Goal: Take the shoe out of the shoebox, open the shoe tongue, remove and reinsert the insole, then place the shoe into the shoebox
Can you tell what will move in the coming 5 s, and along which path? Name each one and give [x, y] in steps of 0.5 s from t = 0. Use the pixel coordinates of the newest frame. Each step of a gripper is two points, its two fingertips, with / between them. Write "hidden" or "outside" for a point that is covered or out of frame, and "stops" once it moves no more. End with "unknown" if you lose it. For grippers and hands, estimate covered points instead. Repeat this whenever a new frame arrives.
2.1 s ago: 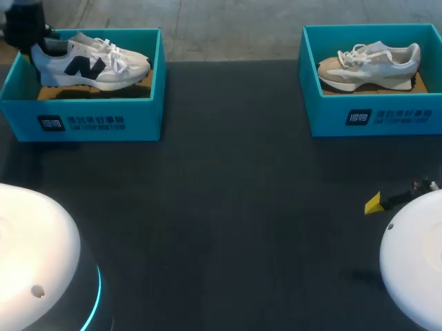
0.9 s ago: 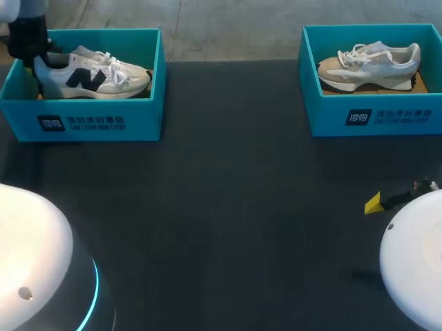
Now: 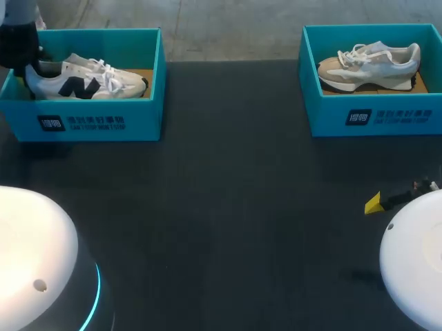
white sneaker with black logo: [84, 81] [83, 88] [85, 93] [86, 95] [87, 95] [88, 96] stops
robot's left gripper: [33, 85]/[26, 84] [32, 93]/[25, 92] [36, 101]/[29, 100] [38, 102]/[31, 102] [39, 100]/[32, 100] [41, 104]/[35, 103] [41, 103]/[34, 102] [43, 104]/[34, 102] [44, 105]/[32, 103] [45, 101]/[30, 99] [48, 91]/[23, 88]

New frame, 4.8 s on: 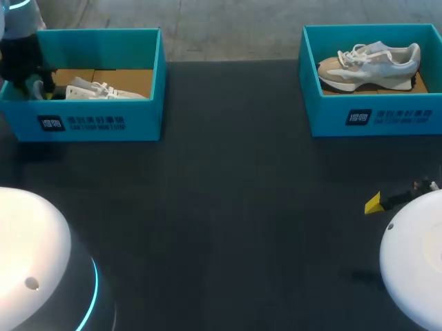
robot's left gripper: [48, 97]/[27, 95] [50, 83]/[20, 80] [47, 71]/[14, 68] [35, 63]/outside [28, 58]/outside stops
robot's right gripper: [366, 212]/[390, 240] [366, 212]/[390, 240] [366, 212]/[390, 240] [366, 212]/[390, 240] [366, 212]/[390, 240] [367, 210]/[391, 237] [377, 172]/[412, 189] [381, 141]/[421, 148] [379, 111]/[419, 118] [375, 104]/[415, 111] [387, 83]/[426, 83]

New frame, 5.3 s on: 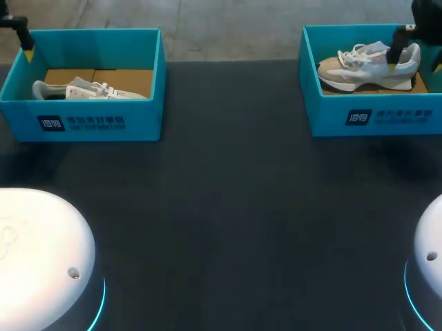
robot's right gripper: [392, 69]/[430, 69] [392, 63]/[429, 63] [399, 55]/[436, 52] [395, 52]/[430, 48] [399, 49]/[433, 44] [393, 47]/[426, 40] [396, 46]/[428, 39] [403, 49]/[428, 44] [404, 52]/[430, 46] [405, 53]/[430, 47] [406, 57]/[427, 52]

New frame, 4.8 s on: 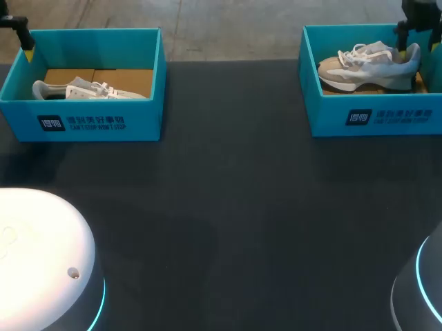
robot's right gripper: [405, 56]/[429, 50] [406, 59]/[425, 55] [401, 63]/[423, 58] [403, 65]/[424, 60] [402, 67]/[423, 63] [400, 70]/[421, 67] [400, 69]/[421, 67] [400, 70]/[422, 67] [405, 70]/[420, 69] [406, 70]/[413, 69] [402, 71]/[419, 68]

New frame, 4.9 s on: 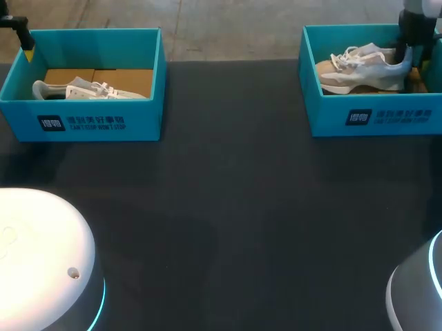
white sneaker with beige toe: [365, 70] [365, 70] [366, 69] [370, 61] [376, 46] [384, 30] [388, 17] [383, 19] [374, 47] [366, 67] [358, 85]
robot's right gripper: [401, 70]/[419, 68] [401, 72]/[414, 70] [405, 71]/[411, 70] [412, 57]/[418, 56] [420, 40]/[426, 39] [433, 18]/[439, 17] outside outside [436, 43]/outside [420, 76]/[428, 76] [423, 79]/[432, 78]

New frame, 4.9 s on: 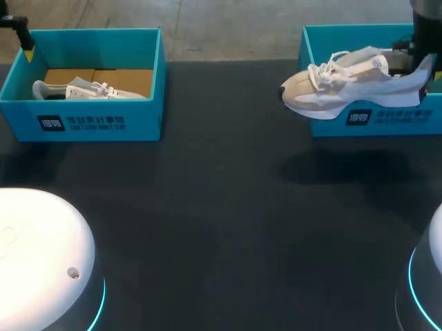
white sneaker with beige toe: [359, 83] [353, 92] [314, 125] [294, 150] [283, 165] [277, 174] [260, 193] [246, 208] [239, 217] [236, 224] [234, 224]
robot's right gripper: [423, 78]/[432, 78] [416, 86]/[425, 86] [378, 116]/[387, 115] [357, 148]/[365, 147] [347, 158]/[355, 158] [343, 165]/[350, 164] [322, 185]/[329, 184] [308, 202]/[316, 202] [304, 214]/[311, 214] [300, 218]/[307, 218] [293, 219]/[301, 220]

